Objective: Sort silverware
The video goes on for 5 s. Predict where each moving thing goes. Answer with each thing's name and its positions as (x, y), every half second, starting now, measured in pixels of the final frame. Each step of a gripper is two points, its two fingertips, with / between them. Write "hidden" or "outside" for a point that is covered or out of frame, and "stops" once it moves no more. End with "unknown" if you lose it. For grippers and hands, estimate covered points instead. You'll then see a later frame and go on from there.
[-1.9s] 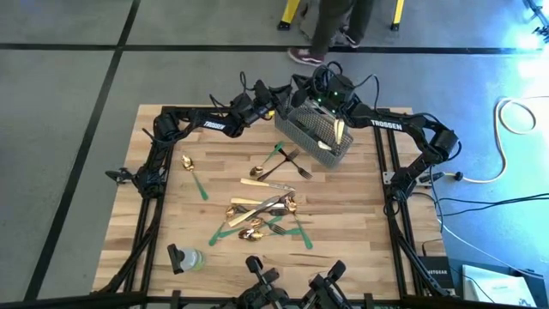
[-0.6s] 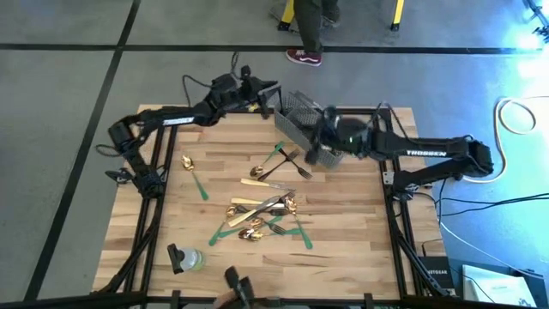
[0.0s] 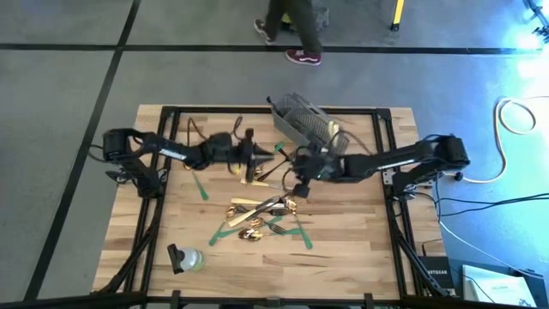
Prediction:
gray mesh cutlery basket: (309, 126) (301, 132) stops
cream-handled knife: (334, 136) hidden hidden hidden hidden hidden hidden hidden (336, 163) (332, 185) (327, 211)
cream-handled knife: hidden hidden (323, 166) (323, 166) (323, 166) (323, 166) (323, 166) (323, 166) (323, 170) (322, 193) (320, 220)
robot's left gripper: (274, 157)/(274, 159) (275, 167)/(276, 170) (275, 166)/(275, 169) (274, 170)/(274, 173) (276, 175)/(276, 178) stops
robot's right gripper: (289, 168)/(290, 165) (293, 161)/(296, 155) (292, 159)/(295, 153) (298, 159)/(301, 154) (299, 162)/(300, 156) (299, 156)/(300, 151) (299, 155)/(300, 150) (301, 149)/(302, 147) (300, 150)/(300, 149) (297, 146)/(297, 146) (302, 137)/(302, 137)

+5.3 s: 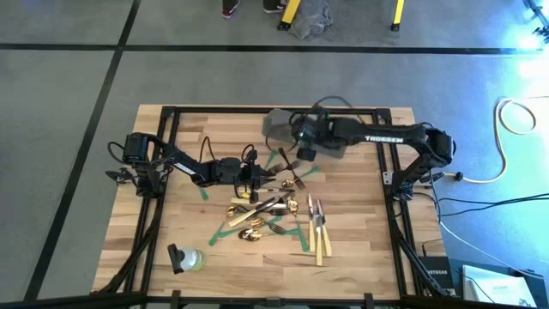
gray mesh cutlery basket: (305, 133) (307, 128) (313, 132) (315, 132) (316, 126) stops
robot's right gripper: (304, 130)/(304, 130) (308, 118)/(308, 118) (314, 119)/(314, 119) (315, 122)/(317, 120) (314, 111)/(319, 104) (309, 141)/(310, 129) (312, 209)/(312, 197) (332, 246)/(325, 235) (328, 243)/(318, 237) stops

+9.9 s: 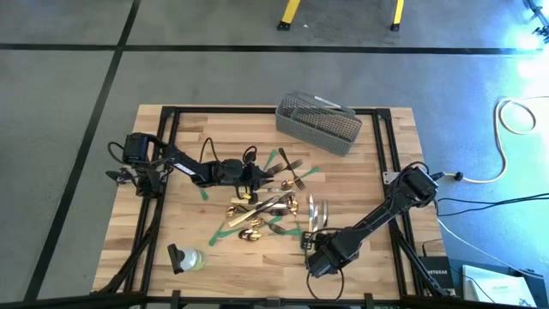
cream-handled knife: (325, 229) (327, 222) (329, 193) (339, 162) (347, 136) (347, 131) (347, 130) (345, 131) (341, 135) stops
robot's right gripper: (325, 243)/(322, 242) (323, 235)/(320, 233) (317, 199)/(315, 196) (330, 153)/(330, 150) (343, 133)/(344, 129) (343, 129)/(345, 126) (343, 130)/(346, 128) (343, 129)/(348, 124) (342, 122)/(347, 117) (325, 167)/(327, 158) (309, 231)/(305, 225)

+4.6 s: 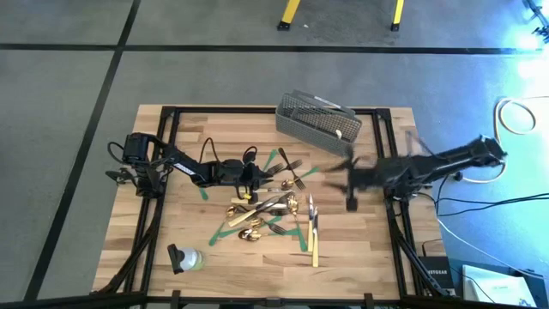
cream-handled knife: (316, 236) (316, 236) (316, 236) (316, 236) (315, 236) (315, 236) (316, 235) (321, 232) (325, 209) (334, 173) (343, 133)
robot's right gripper: (320, 183)/(320, 174) (311, 239)/(307, 235) (322, 254)/(316, 253) (323, 260)/(317, 260) (318, 259)/(312, 258) (318, 257)/(312, 257) (317, 258)/(313, 257) (319, 256)/(315, 255) (316, 233)/(313, 230) (327, 177)/(325, 172) (338, 133)/(339, 128)

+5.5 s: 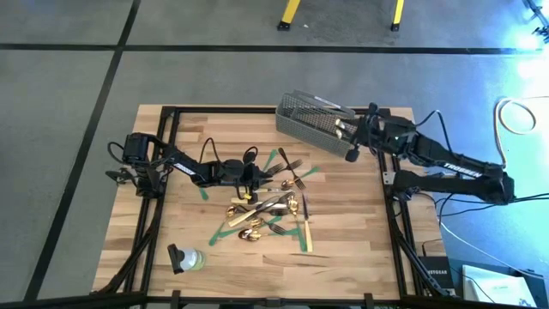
robot's right gripper: (336, 125)/(338, 121) (336, 124)/(339, 121) (336, 128)/(338, 125) (334, 130)/(337, 126) (336, 127)/(340, 121) (338, 123)/(341, 117) (338, 125)/(341, 119) (319, 113)/(322, 107) (309, 104)/(309, 104) (321, 116)/(321, 116) (331, 122)/(331, 122)

